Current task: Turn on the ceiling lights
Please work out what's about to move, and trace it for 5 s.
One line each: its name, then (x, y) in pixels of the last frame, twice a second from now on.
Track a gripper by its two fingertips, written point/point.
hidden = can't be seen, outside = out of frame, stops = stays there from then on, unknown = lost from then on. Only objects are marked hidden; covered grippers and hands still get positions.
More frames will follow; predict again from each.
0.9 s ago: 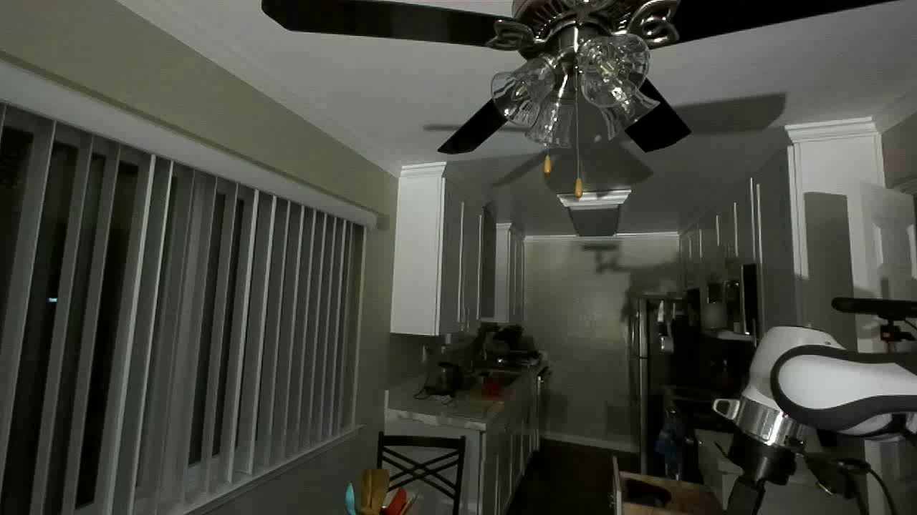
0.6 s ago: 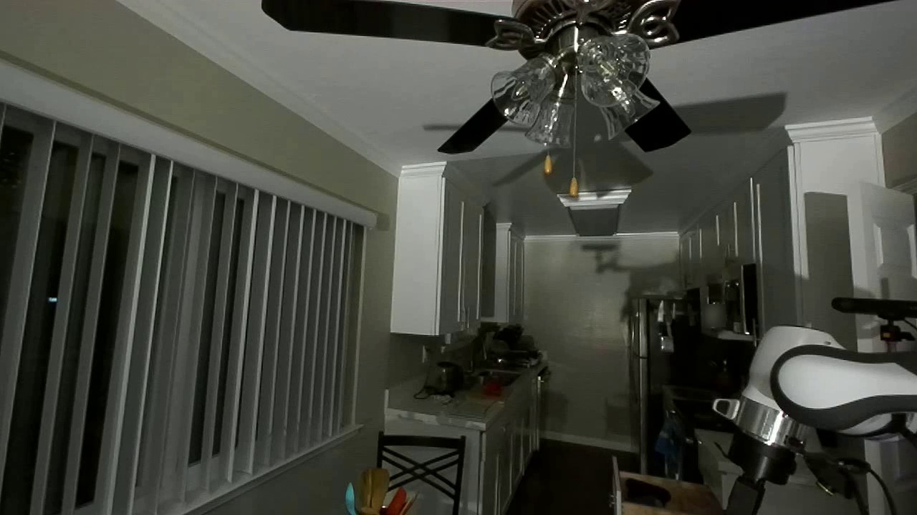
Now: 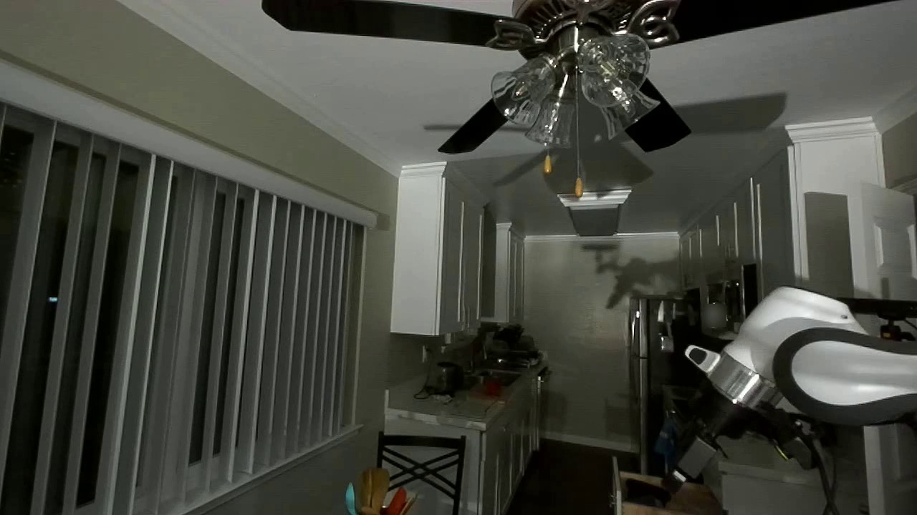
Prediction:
gripper: (674, 464)/(668, 487) (630, 364)/(624, 389) (620, 305)/(607, 324) (621, 289)/(606, 307) (609, 212)/(579, 224) (608, 184)/(572, 193) (608, 182)/(572, 191) (623, 170)/(583, 178) (606, 185)/(565, 192) (605, 178)/(564, 183) (605, 177)/(564, 182)

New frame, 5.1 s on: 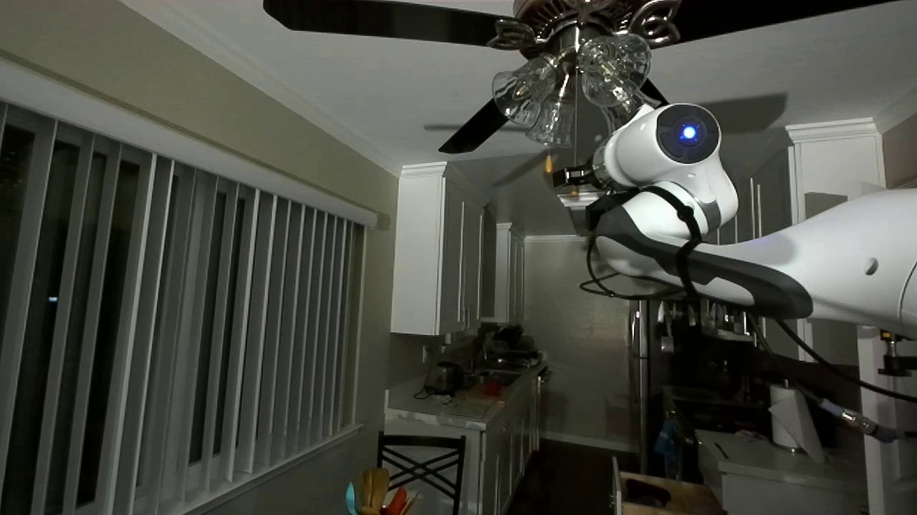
wooden pull-chain knob: (575, 187) hidden hidden hidden hidden hidden hidden hidden hidden (558, 186) (553, 182)
gripper: (605, 177)/(564, 182) (593, 185)/(552, 190) (610, 180)/(568, 184) (616, 184)/(575, 188) (599, 187)/(577, 190) (583, 181)/(576, 182) (586, 185)/(579, 186) (581, 187)/(573, 189) (585, 197)/(567, 200) (610, 197)/(572, 204) (625, 199)/(582, 206)

